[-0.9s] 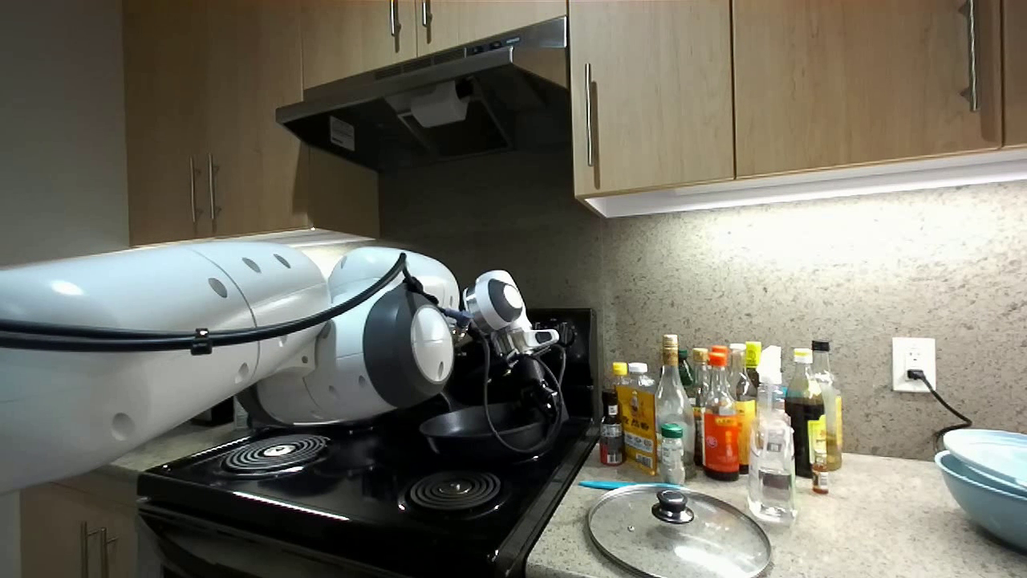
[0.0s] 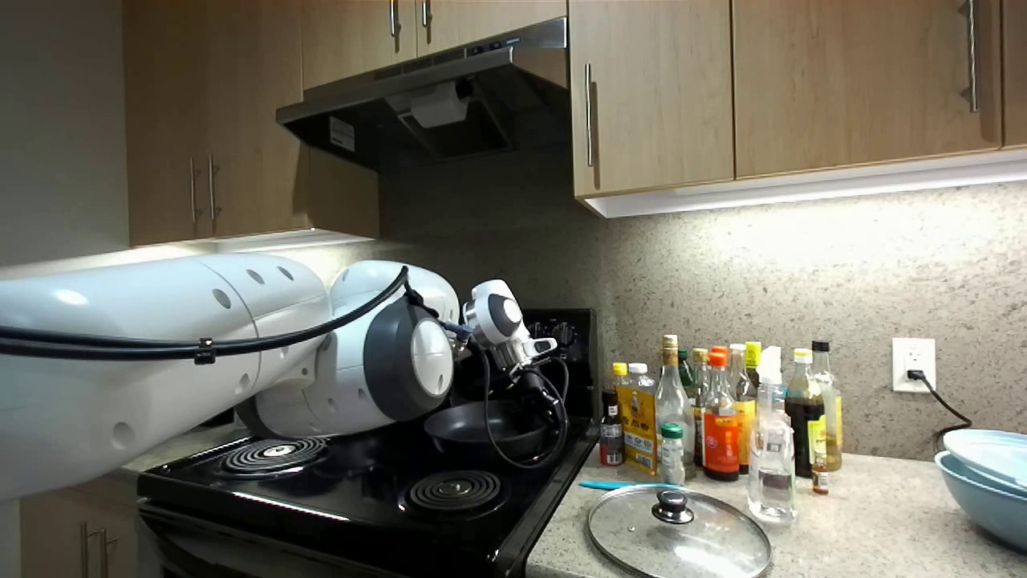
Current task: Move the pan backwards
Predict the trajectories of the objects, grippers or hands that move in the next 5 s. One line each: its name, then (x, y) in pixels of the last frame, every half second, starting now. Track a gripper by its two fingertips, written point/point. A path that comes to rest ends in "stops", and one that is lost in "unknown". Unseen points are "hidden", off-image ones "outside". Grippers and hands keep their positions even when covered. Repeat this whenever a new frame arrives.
gripper: (554, 447)/(554, 447) (554, 447)/(554, 447) (553, 445)/(553, 445) (562, 437)/(562, 437) (563, 438)/(563, 438) (561, 442)/(561, 442) (566, 437)/(559, 438) (570, 400)/(551, 407) (565, 372)/(542, 382) (565, 373)/(542, 383) (563, 362)/(541, 370)

